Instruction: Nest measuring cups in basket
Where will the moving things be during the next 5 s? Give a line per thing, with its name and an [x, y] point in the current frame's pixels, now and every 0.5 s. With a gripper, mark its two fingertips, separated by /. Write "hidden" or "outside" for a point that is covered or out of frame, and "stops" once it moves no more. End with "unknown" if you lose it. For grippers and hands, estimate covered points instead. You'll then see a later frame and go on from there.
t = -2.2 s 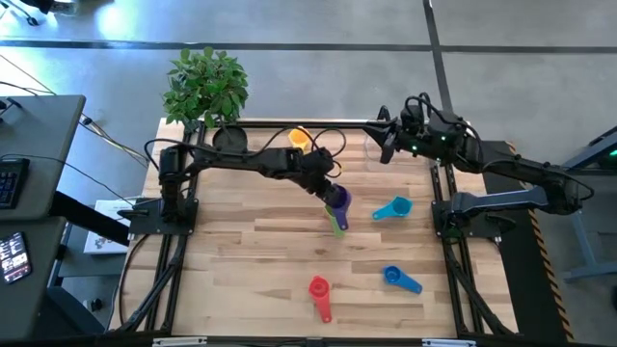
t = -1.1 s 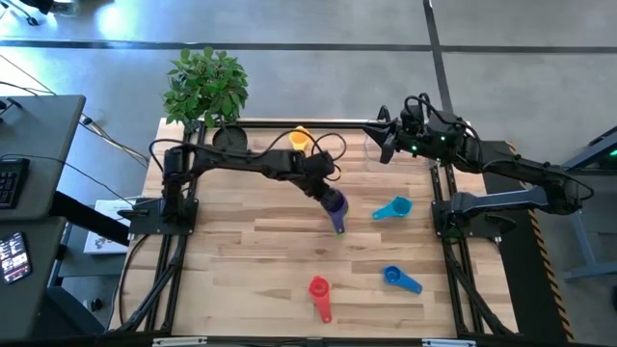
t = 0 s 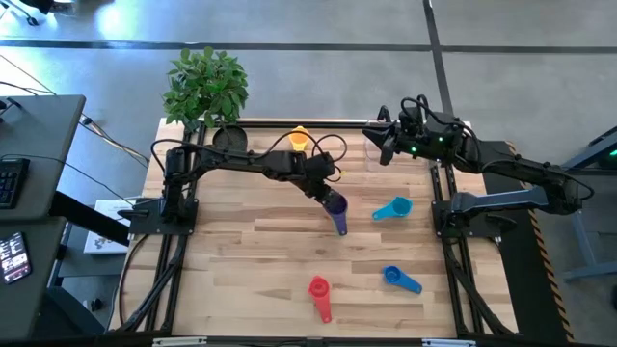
robot's left gripper: [325, 196]/[328, 198] [327, 194]/[330, 196] [311, 182]/[312, 186] [279, 175]/[280, 180] [263, 183]/[264, 188] [263, 185]/[264, 190] [263, 185]/[264, 190] [266, 165]/[268, 169] [268, 158]/[271, 161] [267, 152]/[270, 155] [266, 150]/[269, 153]
robot's right gripper: [363, 130]/[365, 128] [365, 153]/[367, 151] [356, 184]/[359, 183] [347, 212]/[351, 211] [350, 223]/[354, 223] [347, 228]/[351, 227] [344, 228]/[348, 227] [343, 199]/[347, 199] [336, 153]/[339, 151] [342, 110]/[344, 108] [334, 89]/[337, 86]

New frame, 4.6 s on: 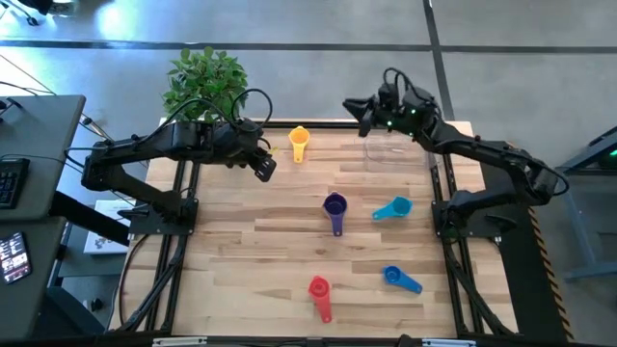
robot's right gripper: [343, 104]/[345, 101] [329, 90]/[332, 88] [310, 104]/[313, 102] [306, 118]/[309, 116] [307, 127]/[311, 125] [301, 138]/[305, 137] [299, 131]/[303, 131] [305, 139]/[309, 139] [307, 138]/[312, 138] [307, 141]/[312, 142] [312, 142]/[312, 142]

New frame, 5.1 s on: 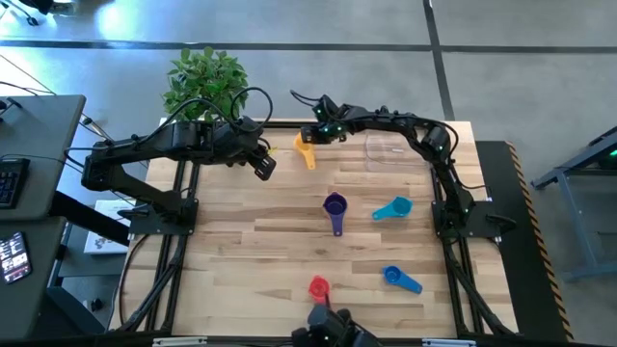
yellow measuring cup: [306, 147] [310, 142] [323, 155] [340, 182] [360, 194] [374, 186] [364, 190] [352, 198] [339, 207] stops
robot's right gripper: [311, 143]/[311, 143] [316, 137]/[316, 137] [328, 148]/[328, 148] [344, 171]/[344, 171] [365, 178]/[365, 178] [380, 171]/[380, 171] [373, 180]/[373, 180] [350, 192]/[350, 192] [346, 199]/[346, 199] stops

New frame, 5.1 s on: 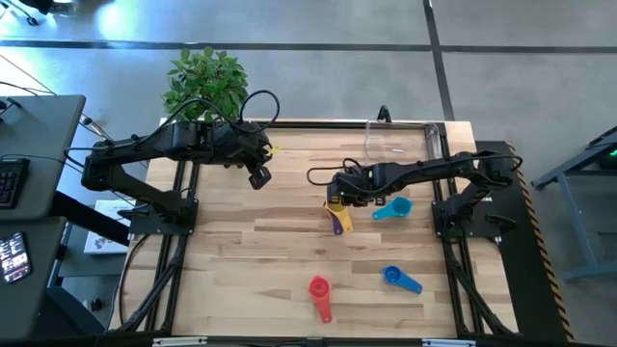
robot's left gripper: [268, 152]/[270, 157] [268, 152]/[270, 157] [268, 152]/[270, 157] [268, 152]/[270, 157] [268, 152]/[270, 157] [268, 163]/[270, 168] [266, 169]/[268, 173] [267, 174]/[269, 178] [267, 174]/[269, 178] [268, 173]/[270, 178] [277, 170]/[278, 175]
robot's right gripper: [344, 201]/[348, 201] [352, 213]/[357, 213] [350, 222]/[355, 222] [342, 223]/[346, 223] [344, 224]/[349, 224] [337, 225]/[341, 226] [345, 221]/[350, 222] [374, 221]/[378, 222] [397, 219]/[402, 221] [413, 215]/[418, 217] [410, 210]/[414, 213]

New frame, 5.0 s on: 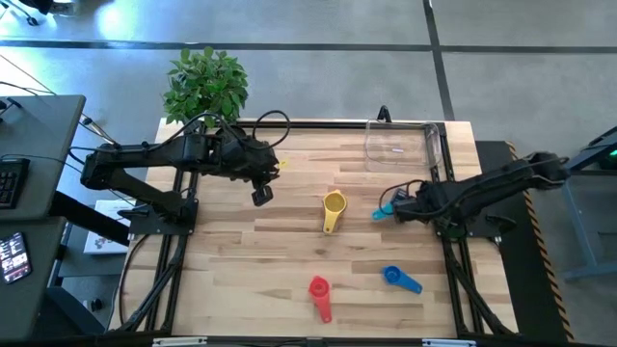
teal measuring cup: [394, 208] [393, 208] [386, 208] [379, 208] [368, 192] [353, 188] [339, 197] [334, 206] stops
robot's left gripper: [277, 170]/[278, 175] [277, 168]/[279, 173] [279, 167]/[280, 172] [279, 167]/[280, 172] [277, 162]/[280, 166] [275, 155]/[278, 158] stops
robot's right gripper: [410, 211]/[414, 213] [407, 209]/[411, 211] [411, 209]/[412, 210] [401, 207]/[401, 207] [384, 186]/[384, 186] [359, 172]/[359, 172] [348, 184]/[348, 184] [342, 194]/[342, 194] stops

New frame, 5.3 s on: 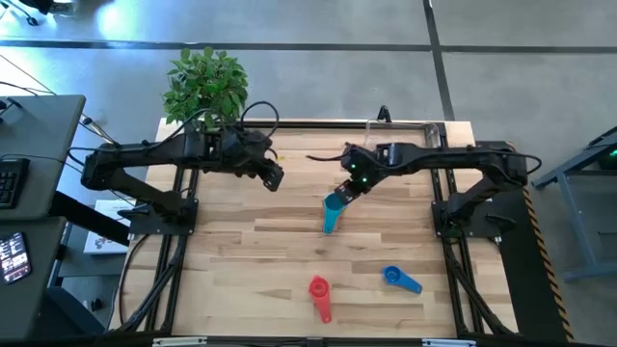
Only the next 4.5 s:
robot's left gripper: [278, 166]/[281, 168] [282, 197]/[285, 201] [293, 240]/[295, 244] [306, 262]/[308, 267] [312, 271]/[316, 277] [311, 276]/[316, 282] [309, 278]/[314, 284] [309, 280]/[314, 286] [308, 279]/[312, 283] [310, 283]/[310, 283]
robot's right gripper: [344, 195]/[346, 193] [346, 209]/[349, 208] [351, 232]/[353, 231] [361, 239]/[364, 237] [369, 238]/[372, 237] stops

